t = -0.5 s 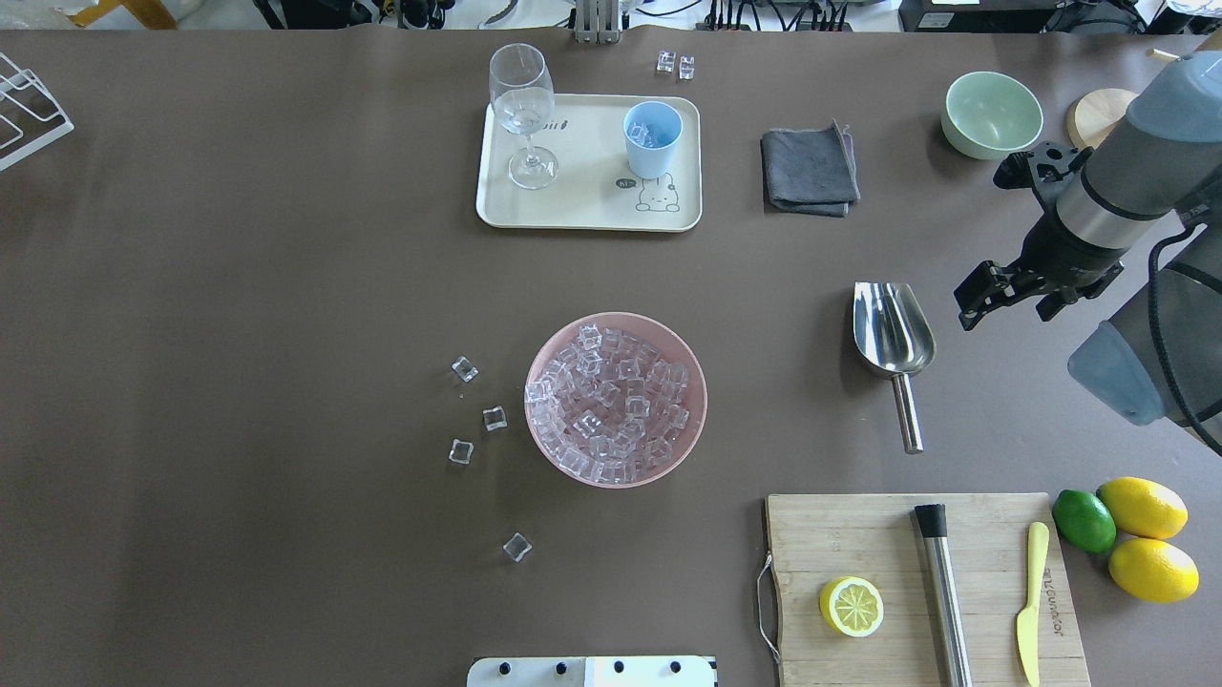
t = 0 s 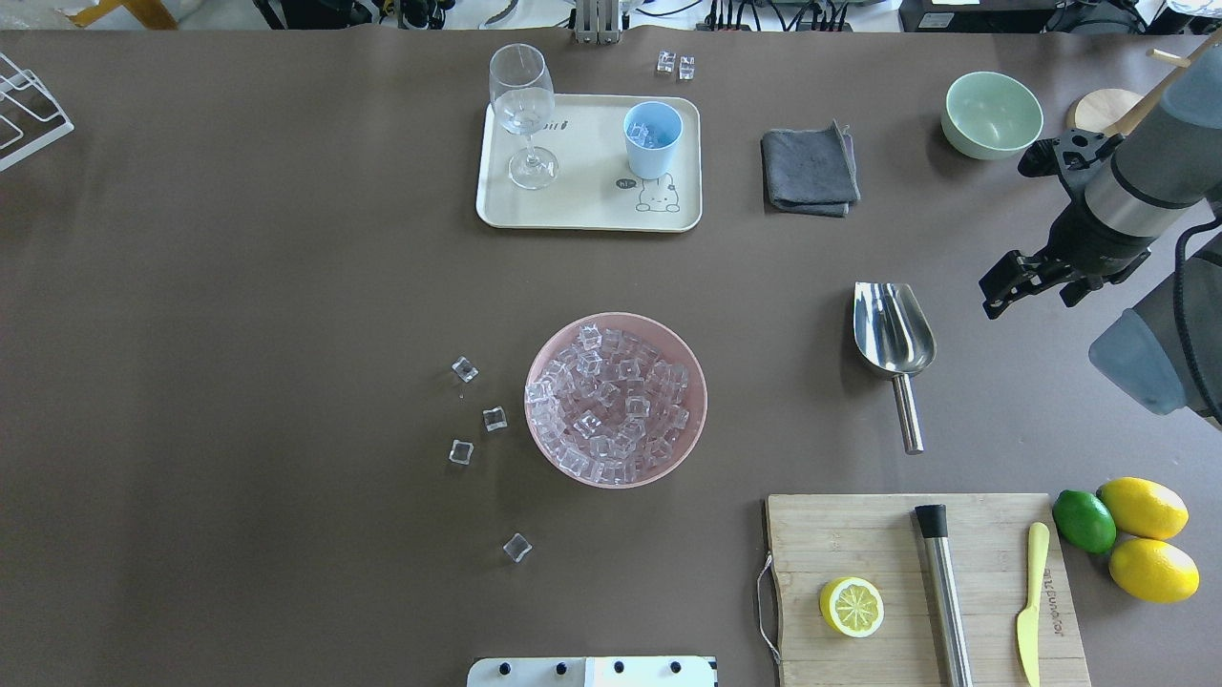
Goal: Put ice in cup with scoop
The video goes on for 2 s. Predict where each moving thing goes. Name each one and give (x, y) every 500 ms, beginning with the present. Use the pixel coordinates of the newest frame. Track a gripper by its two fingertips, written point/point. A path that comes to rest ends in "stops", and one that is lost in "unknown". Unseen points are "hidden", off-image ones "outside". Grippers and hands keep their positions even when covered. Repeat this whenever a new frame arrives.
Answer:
robot's right gripper: (987, 314)/(1057, 303) (1046, 300)/(1115, 284) (1172, 291)/outside outside outside

